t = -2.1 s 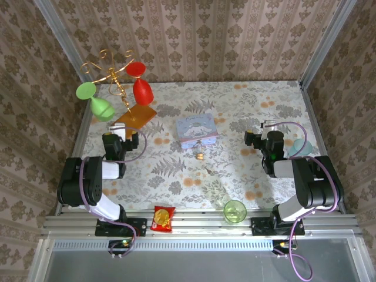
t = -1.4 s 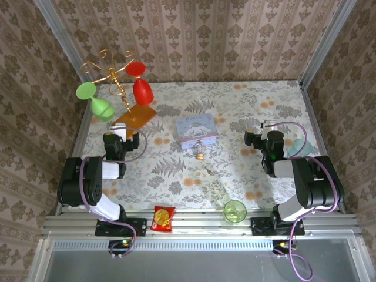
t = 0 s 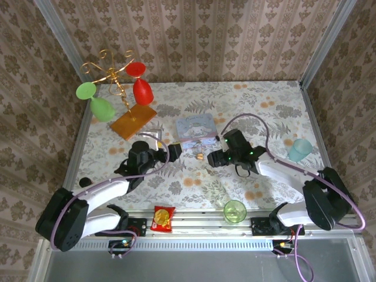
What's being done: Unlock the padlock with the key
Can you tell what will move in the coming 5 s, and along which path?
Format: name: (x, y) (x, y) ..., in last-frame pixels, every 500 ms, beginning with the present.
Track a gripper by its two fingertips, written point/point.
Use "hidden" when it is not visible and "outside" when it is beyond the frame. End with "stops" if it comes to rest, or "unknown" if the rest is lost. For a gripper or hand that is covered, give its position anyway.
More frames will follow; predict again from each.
robot's left gripper: (163, 141)/(179, 143) (176, 153)/(192, 154) (173, 144)/(190, 146) (169, 144)/(187, 146) (173, 153)/(186, 151) (183, 147)/(192, 143) (195, 147)/(199, 145) (196, 147)/(198, 146) (195, 141)/(195, 141) (201, 134)/(201, 134) (201, 134)/(201, 134)
robot's right gripper: (211, 157)/(224, 153) (205, 173)/(212, 170) (206, 172)/(212, 169) (208, 171)/(211, 170) (206, 167)/(206, 167) (200, 153)/(200, 153) (200, 151)/(200, 151) (199, 151)/(199, 151) (204, 144)/(209, 145) (201, 139)/(201, 139) (202, 139)/(202, 139)

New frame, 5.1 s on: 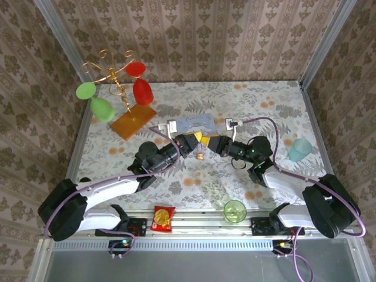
small metal key: hidden hidden hidden hidden hidden hidden (202, 140) (220, 154) (225, 157) stops
robot's left gripper: (201, 133)/(201, 133) (202, 134)/(202, 134) (202, 134)/(202, 134) (201, 133)/(202, 133) (202, 133)/(202, 133) (203, 134)/(203, 134) (185, 132)/(195, 133) (187, 146)/(201, 145) (194, 148)/(207, 149) (198, 150)/(208, 150) (200, 151)/(205, 150)
robot's right gripper: (202, 139)/(202, 139) (202, 141)/(202, 140) (202, 139)/(202, 139) (203, 139)/(204, 137) (204, 138)/(204, 138) (204, 138)/(204, 137) (205, 141)/(205, 141) (223, 154)/(223, 154) (229, 157)/(229, 157) stops

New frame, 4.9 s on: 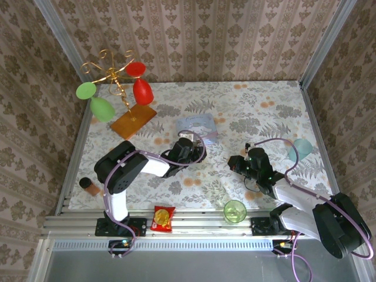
small metal key: (227, 159) (226, 159) (220, 157) (214, 156) (210, 156) stops
robot's left gripper: (200, 150)/(205, 150) (202, 150)/(204, 150) (203, 150)/(205, 150) (203, 148)/(203, 147) (201, 144)/(202, 144) stops
robot's right gripper: (229, 159)/(229, 159) (228, 159)/(228, 159) (223, 162)/(223, 162) (215, 158)/(215, 158) (213, 155)/(213, 156) (210, 158)/(210, 158) stops

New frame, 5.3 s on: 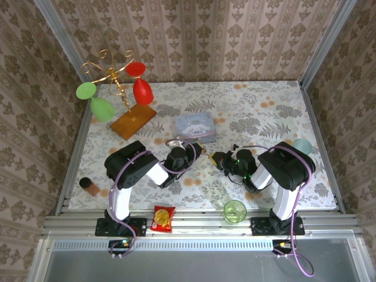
robot's left gripper: (201, 145)/(201, 145) (201, 145)/(201, 145) (201, 146)/(202, 145) (201, 146)/(202, 145) (203, 142)/(203, 141) (204, 142)/(205, 142) (206, 142)/(206, 142) (207, 145)/(207, 144) (205, 145)/(206, 144) (207, 149)/(209, 147) (209, 149)/(210, 148)

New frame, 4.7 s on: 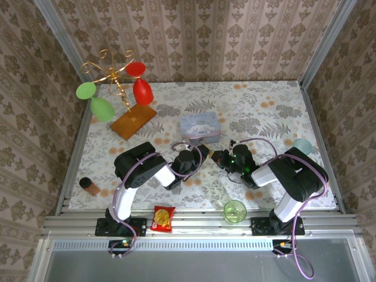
robot's right gripper: (210, 155)/(211, 155) (211, 153)/(215, 155) (212, 157)/(217, 156) (211, 159)/(216, 157) (211, 157)/(214, 156) (210, 158)/(212, 158) (211, 159)/(212, 160) (212, 156)/(218, 155) (209, 157)/(214, 155) (207, 159)/(212, 156) (207, 157)/(209, 157)

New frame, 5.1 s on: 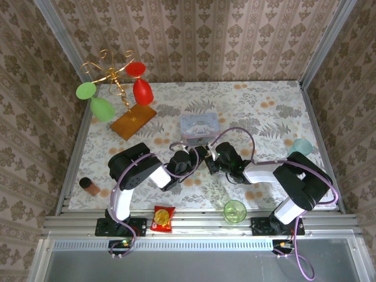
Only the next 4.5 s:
robot's left gripper: (205, 151)/(207, 148) (199, 150)/(201, 148) (200, 145)/(205, 143) (201, 145)/(205, 144) (202, 147)/(204, 147) (202, 148)/(204, 147) (199, 146)/(201, 145) (194, 143)/(197, 142) (195, 130)/(199, 131) (202, 123)/(206, 125)
robot's right gripper: (207, 158)/(208, 157) (209, 158)/(209, 158) (208, 159)/(209, 159) (208, 160)/(209, 160) (209, 160)/(213, 160) (209, 148)/(215, 148) (207, 154)/(214, 153) (205, 155)/(212, 154) (207, 153)/(212, 153) (207, 152)/(212, 153)

